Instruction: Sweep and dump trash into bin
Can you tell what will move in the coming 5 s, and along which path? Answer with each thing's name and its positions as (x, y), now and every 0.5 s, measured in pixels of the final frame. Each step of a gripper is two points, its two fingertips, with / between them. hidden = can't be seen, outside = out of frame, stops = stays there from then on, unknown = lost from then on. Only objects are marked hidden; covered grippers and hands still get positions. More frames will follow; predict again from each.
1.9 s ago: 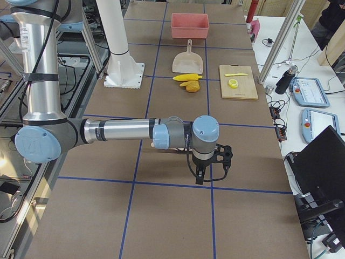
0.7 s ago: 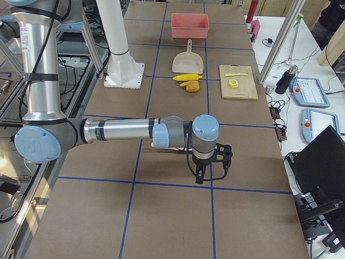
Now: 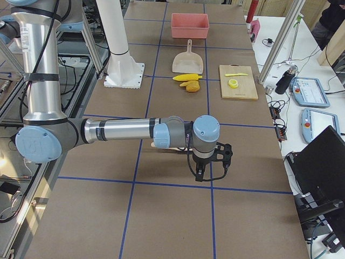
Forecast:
beige hand brush with black bristles: (180, 148) (180, 148) (180, 148) (180, 148) (180, 148) (180, 148) (180, 148) (180, 148) (180, 148) (184, 138) (191, 121)
robot's left gripper: outside outside/(196, 5) (198, 16)/(192, 20) (197, 18)/(189, 22) (197, 20)/(187, 22) (199, 18)/(189, 21) (196, 27)/(186, 29) (193, 33)/(183, 34) (194, 36)/(183, 37) (193, 37)/(183, 38) (194, 41)/(184, 41)
robot's right gripper: (202, 159)/(199, 178) (202, 154)/(201, 173) (197, 138)/(196, 155) (176, 133)/(175, 148) (165, 133)/(164, 147) (162, 137)/(162, 151) (164, 140)/(163, 154) (163, 142)/(162, 155) (162, 145)/(161, 151) (165, 142)/(165, 146) (176, 125)/(176, 129)

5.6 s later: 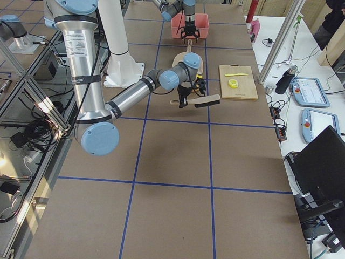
beige hand brush with black bristles: (199, 101) (194, 97) (189, 92) (189, 91) (188, 88) (187, 82) (186, 76) (185, 71) (185, 68) (186, 66) (192, 65)
yellow corn cob: (187, 78) (187, 78) (187, 78) (187, 78) (187, 77) (184, 72) (182, 68) (180, 64) stops
tan ginger root: hidden hidden (188, 84) (188, 83) (188, 82) (187, 76) (187, 70) (187, 66) stops
brown potato: (192, 88) (192, 88) (192, 88) (193, 86) (193, 84) (193, 77) (193, 71) (194, 66) stops
robot's left gripper: (195, 44)/(185, 44) (195, 45)/(185, 46) (193, 47)/(183, 47) (193, 47)/(183, 47) (193, 47)/(183, 47) (192, 46)/(182, 47) (192, 46)/(182, 47) (192, 46)/(182, 47) (191, 46)/(182, 47) (190, 47)/(183, 47) (186, 48)/(186, 48)
robot's right gripper: (180, 104)/(180, 107) (176, 94)/(177, 97) (172, 94)/(172, 96) (173, 95)/(173, 96) (171, 90)/(172, 92) (171, 85)/(171, 87) (171, 78)/(172, 80) (169, 72)/(169, 74) (169, 66)/(169, 69) (170, 63)/(169, 66) (173, 55)/(172, 58)

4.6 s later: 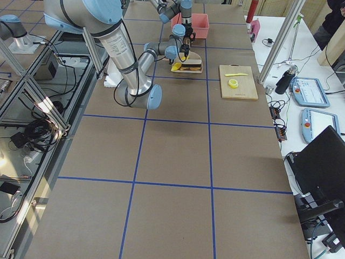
beige hand brush with black bristles: (186, 66) (193, 65) (200, 65) (202, 77) (198, 95) (190, 114) (185, 129) stops
beige dustpan: (188, 60) (188, 60) (188, 60) (189, 51) (190, 37) (188, 20) (187, 7) (189, 4) (189, 5) (187, 7) (185, 9)
yellow corn cob: (178, 65) (179, 65) (179, 64) hidden hidden hidden (182, 9) (183, 6) (186, 9) (188, 15) (191, 21)
tan ginger root: (186, 68) (186, 68) (186, 67) hidden hidden hidden (188, 10) (189, 7) (192, 10) hidden hidden
brown potato: (195, 68) (195, 67) (195, 67) (198, 57) (199, 40) (197, 22) (195, 8) (196, 4) (198, 10) hidden hidden
robot's left gripper: (190, 47)/(183, 47) (186, 48)/(186, 48) (187, 48)/(186, 48) (186, 43)/(186, 43) (185, 24)/(185, 24) (177, 5)/(177, 5) outside outside outside stops
robot's right gripper: (170, 62)/(170, 65) (175, 54)/(174, 57) (183, 57)/(183, 61) (185, 74)/(184, 77) (177, 101)/(177, 104) (167, 116)/(167, 120) (165, 127)/(165, 131) (166, 131)/(166, 135) (167, 131)/(167, 134) (167, 128)/(167, 135) (172, 119)/(171, 132)

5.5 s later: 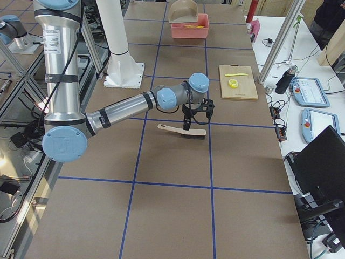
beige dustpan: (183, 11) (182, 32) (183, 47) (184, 55) (186, 58) stops
robot's left gripper: outside (188, 19)/(188, 19) (188, 35)/(188, 35) (193, 40)/(188, 40) (196, 38)/(185, 38) (198, 25)/(189, 29) (193, 4)/(189, 9) outside/(186, 1) outside stops
robot's right gripper: (186, 115)/(184, 129) (197, 127)/(197, 143) (198, 151)/(197, 169) (197, 159)/(197, 178) (199, 156)/(200, 173) stops

